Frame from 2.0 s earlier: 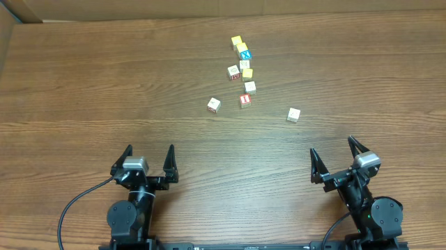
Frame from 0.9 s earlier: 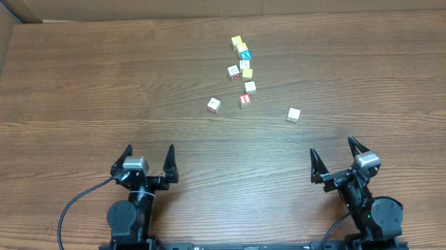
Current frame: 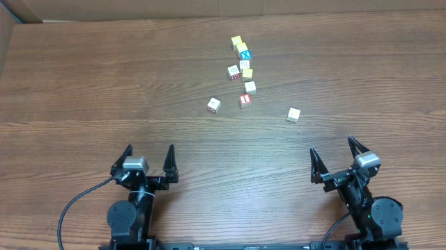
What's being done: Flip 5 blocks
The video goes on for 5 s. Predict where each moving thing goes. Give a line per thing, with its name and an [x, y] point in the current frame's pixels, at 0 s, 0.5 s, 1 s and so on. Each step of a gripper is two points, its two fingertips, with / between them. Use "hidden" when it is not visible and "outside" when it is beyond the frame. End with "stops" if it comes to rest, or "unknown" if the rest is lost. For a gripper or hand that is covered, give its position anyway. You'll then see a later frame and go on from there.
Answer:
robot's left gripper: [130, 146]/[166, 147] [130, 146]/[166, 147] [130, 146]/[166, 147] [130, 146]/[166, 147] [130, 146]/[166, 147] [130, 146]/[166, 148] [130, 146]/[166, 148] [130, 146]/[166, 148] [130, 146]/[166, 148] [130, 146]/[166, 147] [122, 142]/[161, 144]

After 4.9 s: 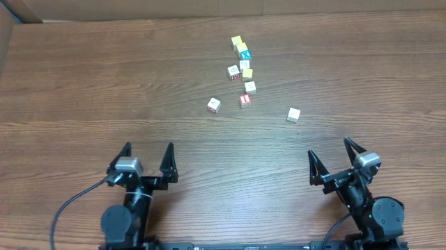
robot's left gripper: [128, 143]/[165, 145] [101, 106]/[147, 108] [115, 71]/[157, 64] [160, 93]/[160, 93] [173, 105]/[206, 104] [176, 98]/[205, 97] [176, 96]/[205, 94] stops
robot's right gripper: [310, 150]/[343, 139] [347, 108]/[392, 103] [315, 73]/[355, 76] [308, 92]/[313, 94] [287, 108]/[309, 116] [288, 104]/[306, 110] [287, 107]/[302, 111] [288, 112]/[301, 117] [288, 114]/[299, 117] [291, 118]/[299, 121] [261, 132]/[270, 134]

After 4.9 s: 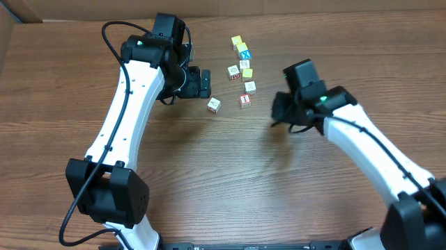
robot's right gripper: [271, 114]/[279, 115] [243, 148]/[267, 150] [250, 156]/[275, 159] [257, 162]/[275, 167] [250, 152]/[267, 157] [256, 159]/[272, 165] [256, 155]/[271, 163] [252, 149]/[271, 157] [256, 156]/[271, 162] [254, 153]/[264, 156] [250, 148]/[260, 149]

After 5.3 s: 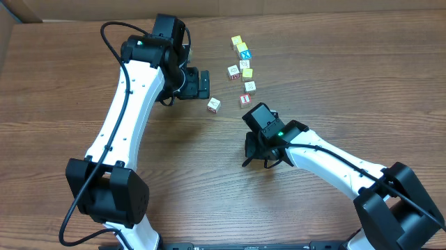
robot's left gripper: [171, 96]/[206, 93] [171, 96]/[206, 93] [173, 95]/[204, 93] [194, 93]/[194, 93] [188, 90]/[190, 89] [154, 85]/[179, 78] [134, 92]/[167, 79] stops
robot's right gripper: [251, 148]/[260, 149] [247, 149]/[264, 150] [247, 124]/[269, 127] [262, 103]/[293, 114] [260, 107]/[288, 116] [224, 112]/[251, 113] [222, 103]/[249, 105] [235, 93]/[260, 94] [235, 97]/[253, 96] [236, 97]/[253, 95] [236, 98]/[248, 96]

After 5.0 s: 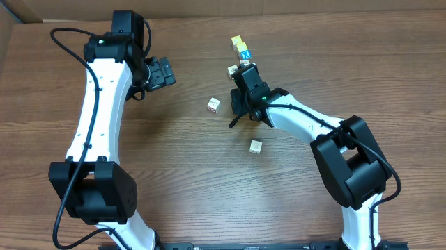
robot's right gripper: [236, 97]/[247, 96] [237, 98]/[250, 96] [237, 102]/[248, 100] [239, 105]/[246, 105] [238, 137]/[246, 138] [233, 137]/[248, 140] [224, 129]/[235, 130] [211, 148]/[214, 148] [227, 144]/[229, 144] [231, 137]/[233, 137] [236, 142]/[238, 142]

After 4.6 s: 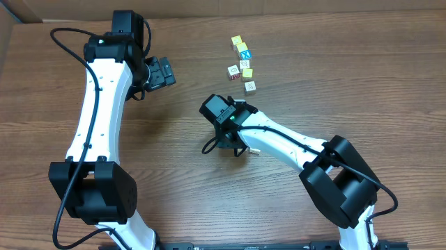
robot's right gripper: [233, 139]/[235, 139] [237, 142]/[239, 142] [237, 149]/[241, 149] [233, 150]/[237, 150] [243, 124]/[245, 124] [246, 134]/[248, 134] [246, 131]/[247, 132] [249, 134]/[250, 134] [250, 136]/[251, 136] [244, 137]/[245, 137] [244, 134]/[245, 134]

